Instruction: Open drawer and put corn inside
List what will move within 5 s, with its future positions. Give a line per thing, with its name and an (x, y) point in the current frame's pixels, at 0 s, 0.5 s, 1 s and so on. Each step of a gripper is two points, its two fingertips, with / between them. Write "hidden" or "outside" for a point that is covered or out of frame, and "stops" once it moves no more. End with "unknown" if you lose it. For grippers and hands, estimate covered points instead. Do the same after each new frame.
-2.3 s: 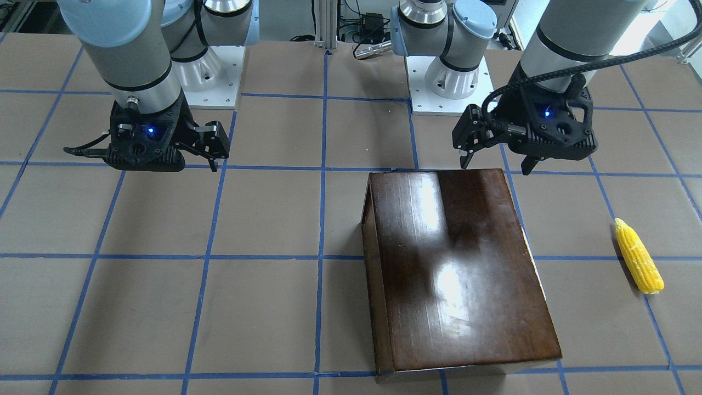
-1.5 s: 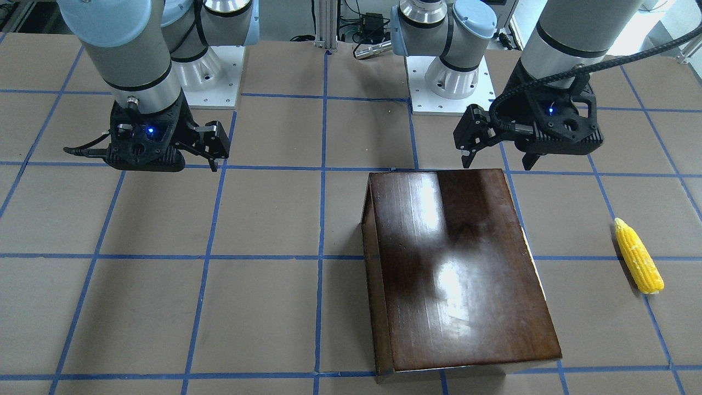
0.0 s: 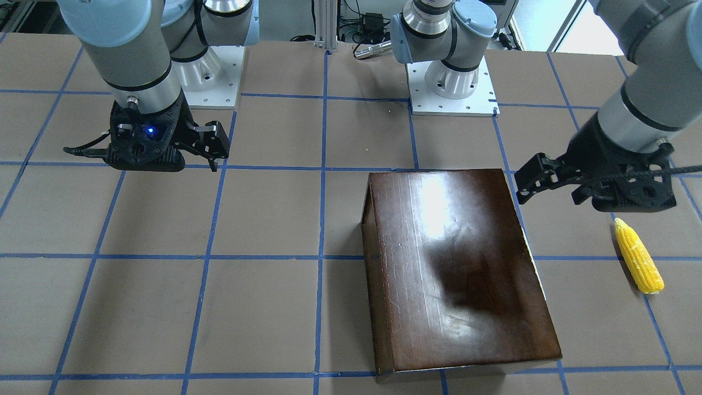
wooden drawer with white handle: hidden hidden hidden hidden (469, 267) (469, 267) (469, 267) (469, 267) (471, 267) (476, 267) (490, 267)
robot's left gripper: (569, 199)/(518, 199) (604, 228)/(557, 226) (608, 251)/(565, 249) (581, 262)/(543, 258) (571, 260)/(536, 258) (563, 260)/(529, 259) (558, 262)/(525, 260) (553, 264)/(521, 261) (552, 265)/(520, 262) (559, 268)/(527, 267) (577, 266)/(547, 267)

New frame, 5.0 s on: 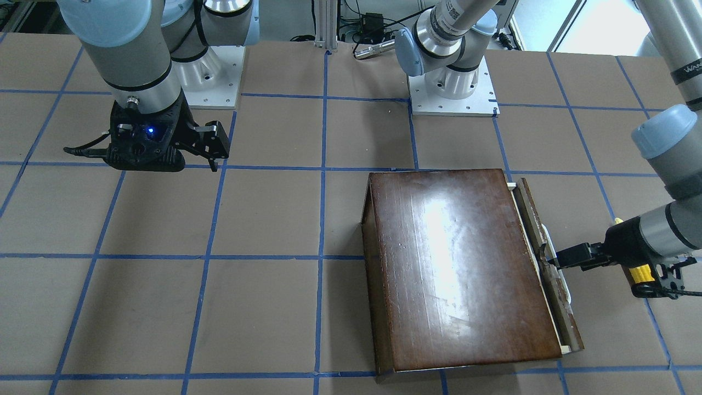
wooden drawer with white handle: (490, 267) (504, 266) (508, 266) (511, 266) (517, 265) (524, 265) stops
robot's left gripper: (578, 266)/(547, 267) (591, 263)/(562, 265) (597, 262)/(568, 265) (600, 262)/(570, 265) (603, 262)/(573, 265) (613, 258)/(585, 262) (620, 256)/(591, 260) (657, 254)/(623, 260) (674, 255)/(635, 260) (678, 257)/(640, 260) (665, 260)/(630, 262)

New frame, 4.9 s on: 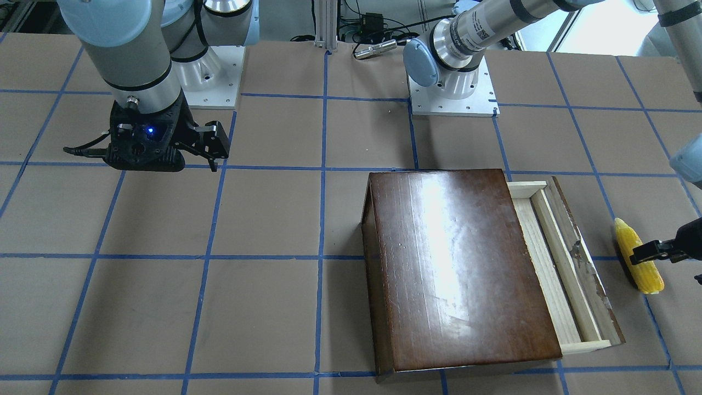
yellow corn cob: (638, 256) (638, 256) (638, 256) (639, 256) (647, 247) (648, 236) (629, 230) (602, 233) (582, 244) (561, 255) (551, 260)
robot's left gripper: (668, 259)/(632, 261) (661, 265)/(626, 266) (652, 269)/(624, 270) (644, 271)/(629, 272) (649, 265)/(638, 265) (655, 251)/(643, 251) (640, 244)/(627, 242) (595, 251)/(583, 251) (579, 258)/(567, 258) (572, 260)/(555, 262) (592, 254)/(548, 257)

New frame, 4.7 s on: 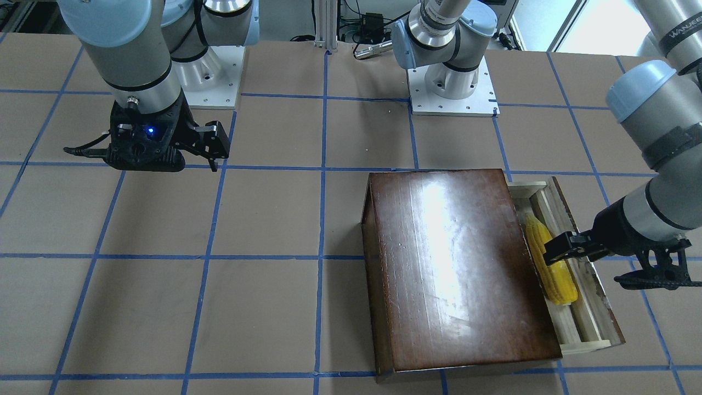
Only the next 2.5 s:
robot's left gripper: (583, 257)/(547, 260) (599, 249)/(554, 252) (580, 217)/(527, 218) (533, 160)/(476, 157) (504, 139)/(448, 133) (507, 147)/(451, 141)

